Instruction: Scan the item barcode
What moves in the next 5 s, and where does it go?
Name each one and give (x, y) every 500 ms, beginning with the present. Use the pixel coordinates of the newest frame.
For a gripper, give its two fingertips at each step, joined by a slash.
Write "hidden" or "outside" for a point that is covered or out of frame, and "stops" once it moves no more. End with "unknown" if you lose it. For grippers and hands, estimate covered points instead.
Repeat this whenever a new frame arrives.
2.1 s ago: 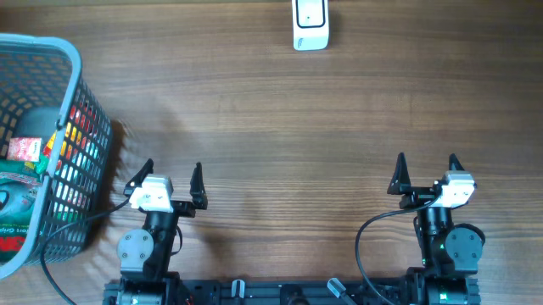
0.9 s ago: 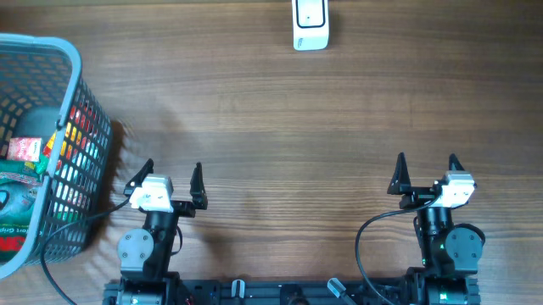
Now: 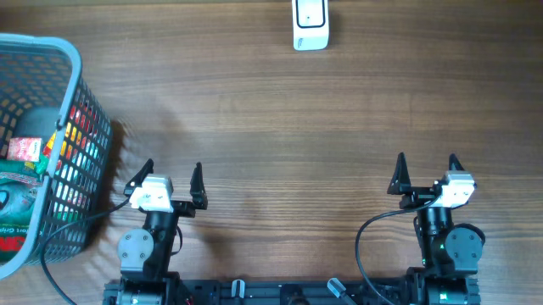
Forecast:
robot's left gripper: (152, 160)/(197, 163) (152, 160)/(197, 163) (153, 159)/(198, 163) (153, 154)/(201, 163) (94, 143)/(152, 135) (80, 135)/(139, 122) outside outside (44, 214)/(1, 198) (71, 205)/(38, 194) (95, 212)/(67, 199)

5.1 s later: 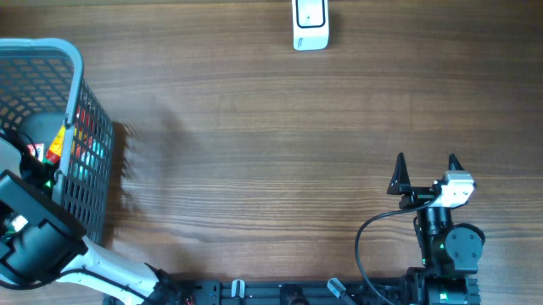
small jar with green lid: hidden hidden hidden hidden (8, 78) (120, 105) (232, 132) (281, 145) stops
robot's left gripper: (92, 213)/(67, 202) (66, 224)/(54, 207) (12, 200)/outside outside (25, 102)/(35, 70) (121, 80)/(146, 61) (244, 134)/(269, 130) (270, 156)/(299, 157) (255, 154)/(294, 155) (204, 101)/(251, 95) (81, 91)/(134, 60)

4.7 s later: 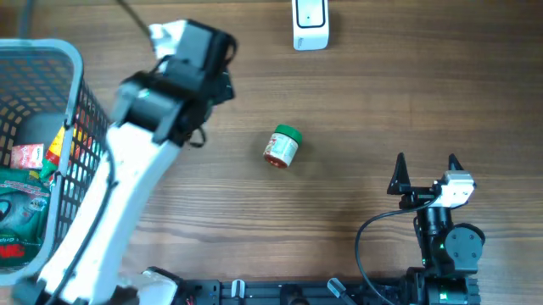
red sauce bottle with yellow label: (64, 143) (64, 143) (64, 143) (64, 143) (64, 143) (64, 143) (64, 143) (64, 143) (66, 141) (40, 143) (22, 149)
robot's left gripper: (159, 89)/(211, 76) (19, 109)/(67, 64) outside outside outside (0, 239)/outside (50, 186)/(27, 151) (70, 151)/(48, 115) (85, 140)/(75, 125) (4, 119)/outside (12, 165)/(2, 144)

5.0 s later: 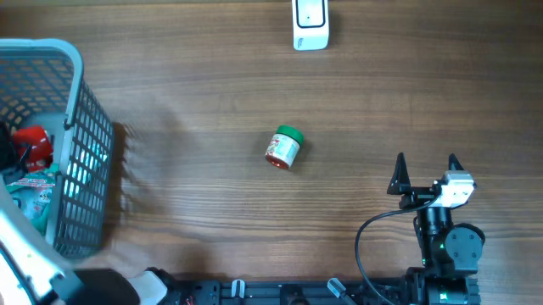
red sauce bottle with yellow label: (22, 149) (30, 152) (42, 156) (47, 157) (46, 156) (43, 150) (38, 144) (28, 131) (13, 103) (27, 77) (103, 85)
robot's left gripper: (12, 165)/(2, 144) (34, 177)/(26, 157) (59, 188)/(48, 157) (54, 170)/(39, 135) (50, 161)/(34, 123) (62, 161)/(45, 130) (43, 157)/(30, 139) (52, 154)/(43, 141) outside (22, 88)/(19, 67) (126, 64)/(133, 46)

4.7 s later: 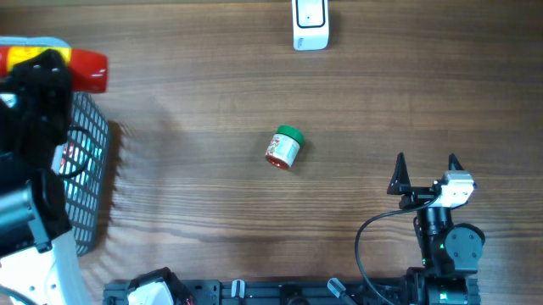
small jar with green lid: (284, 147) (284, 147) (284, 147) (289, 147) (301, 148) (298, 152) (296, 157) stops
red sauce bottle with yellow label: (41, 69) (144, 95) (248, 122) (259, 147) (271, 158) (266, 160) stops
robot's left gripper: (56, 77)/(56, 57) (174, 67)/(186, 53) (239, 130)/(255, 125) (249, 155)/(264, 153) (259, 166)/(286, 165) (236, 123)/(279, 119) (122, 82)/(168, 53) outside/(26, 56) outside (63, 182)/(62, 148) (84, 182)/(84, 181)

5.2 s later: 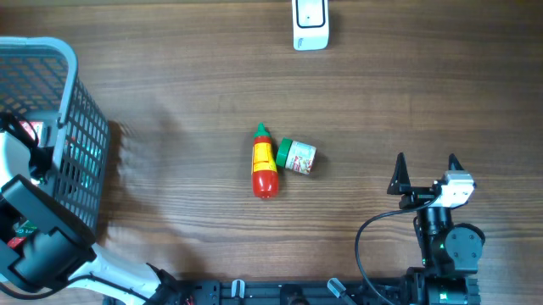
teal wipes packet: (71, 169) (50, 150) (36, 128) (71, 96) (165, 85) (232, 103) (258, 116) (275, 125) (282, 126) (289, 128) (295, 130)
robot's left gripper: (83, 182)/(83, 182) (66, 179)/(66, 179) (6, 152)/(6, 152) (60, 116)/(60, 115) (149, 101)/(149, 101) (221, 108)/(222, 108) (251, 116)/(251, 116) (269, 125)/(269, 125) (270, 142)/(296, 137) (239, 112)/(281, 101) (172, 94)/(218, 76)

